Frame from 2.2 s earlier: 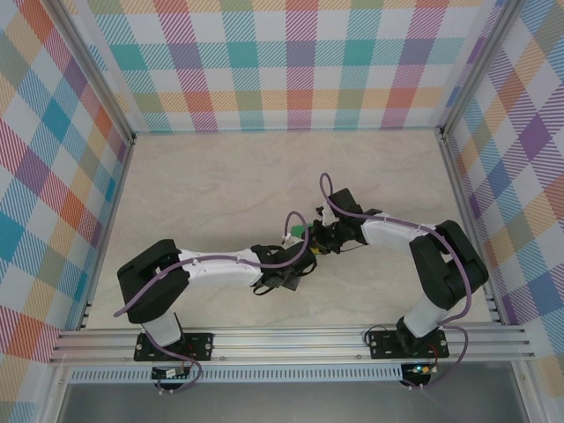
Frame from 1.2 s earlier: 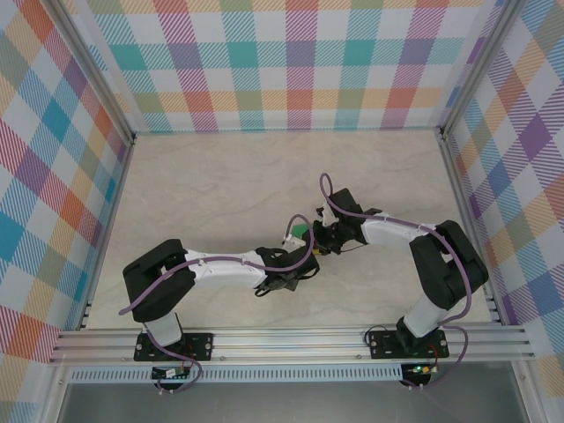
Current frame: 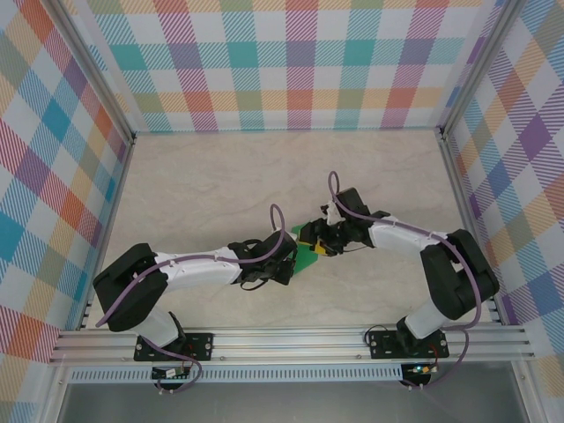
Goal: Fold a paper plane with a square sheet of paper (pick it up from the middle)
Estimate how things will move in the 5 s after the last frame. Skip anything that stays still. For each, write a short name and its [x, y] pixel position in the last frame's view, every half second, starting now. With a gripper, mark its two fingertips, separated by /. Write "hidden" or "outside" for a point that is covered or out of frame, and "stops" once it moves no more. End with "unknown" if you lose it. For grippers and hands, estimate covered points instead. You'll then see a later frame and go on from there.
robot's right gripper: [299, 241]/[310, 248] [296, 237]/[308, 245] [297, 232]/[310, 242] [298, 239]/[304, 243] [299, 239]/[302, 242] [298, 239]/[301, 242] [299, 240]/[302, 243] [302, 238]/[308, 242] [307, 232]/[315, 237] [308, 236]/[316, 241] [310, 239]/[318, 244]

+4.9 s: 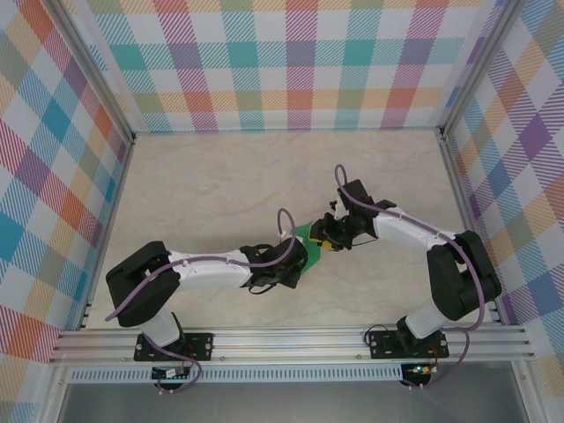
robot's right gripper: [310, 239]/[318, 244] [312, 243]/[319, 248] [301, 249]/[305, 251] [293, 246]/[295, 248] [294, 245]/[296, 246] [293, 243]/[296, 244] [293, 246]/[295, 247] stops

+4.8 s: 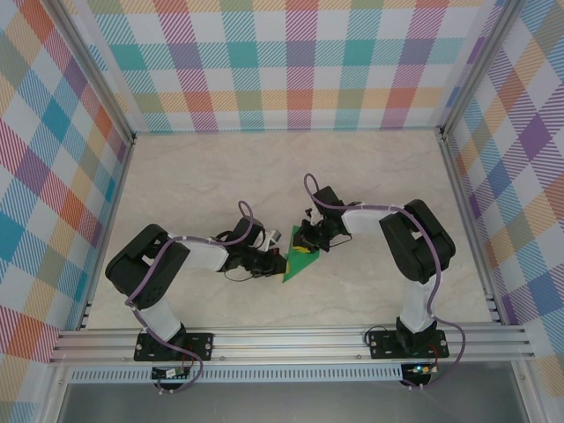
robot's left gripper: [287, 271]/[287, 271] [285, 271]/[286, 271] [282, 278]/[283, 277] [280, 280]/[281, 280] [280, 267]/[283, 266] [290, 267]/[292, 266] [286, 275]/[290, 274] [278, 284]/[282, 283] [293, 269]/[296, 268] [287, 279]/[290, 278] [279, 285]/[282, 285]

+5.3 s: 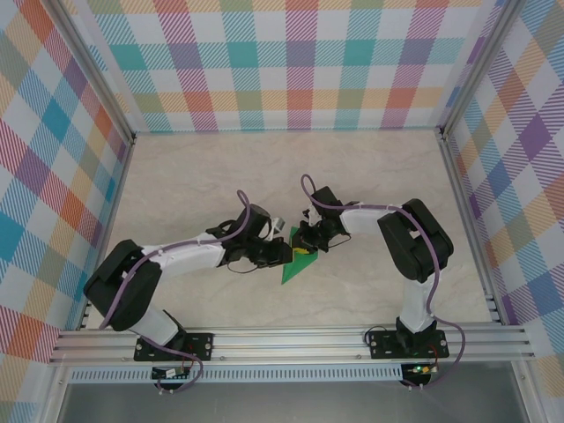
robot's right gripper: [293, 250]/[294, 251] [292, 250]/[294, 251] [297, 244]/[299, 245] [294, 255]/[294, 255] [300, 247]/[301, 247] [306, 238]/[307, 238] [316, 223]/[316, 223] [306, 222]/[307, 222] [308, 232]/[308, 232] [311, 226]/[311, 226] [314, 218]/[315, 219]

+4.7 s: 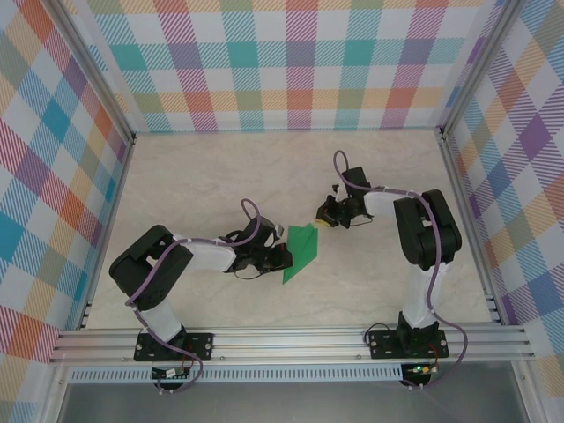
robot's left gripper: [291, 264]/[291, 264] [291, 264]/[291, 264] [291, 264]/[291, 264] [280, 266]/[282, 266] [286, 262]/[287, 262] [285, 268]/[285, 268] [285, 268]/[285, 268] [285, 268]/[285, 268] [285, 268]/[286, 268] [281, 268]/[283, 268] [251, 255]/[256, 253]
robot's right gripper: [316, 220]/[316, 220] [300, 228]/[301, 229] [293, 245]/[294, 245] [293, 245]/[293, 245] [293, 245]/[293, 245] [294, 243]/[297, 245] [307, 248]/[318, 254] [299, 245]/[308, 251] [293, 246]/[299, 249] [293, 248]/[294, 248] [315, 227]/[317, 228]

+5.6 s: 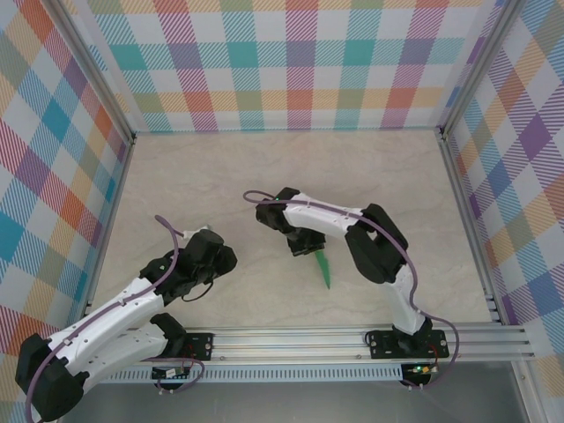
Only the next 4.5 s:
green folded paper: [316, 251] [304, 257] [297, 260] stops
robot's left gripper: [222, 260]/[231, 256] [221, 265]/[231, 260] [228, 267]/[239, 262] [243, 268]/[254, 264] [250, 269]/[261, 264] [253, 271]/[263, 267] [254, 270]/[265, 265] [258, 266]/[269, 261] [257, 259]/[269, 253] [258, 262]/[270, 255]
robot's right gripper: [319, 248]/[320, 248] [290, 262]/[303, 258] [280, 249]/[297, 248] [312, 260]/[313, 261] [305, 262]/[307, 263] [305, 256]/[308, 257] [305, 256]/[308, 257] [309, 264]/[309, 264] [305, 273]/[306, 273] [308, 266]/[309, 267]

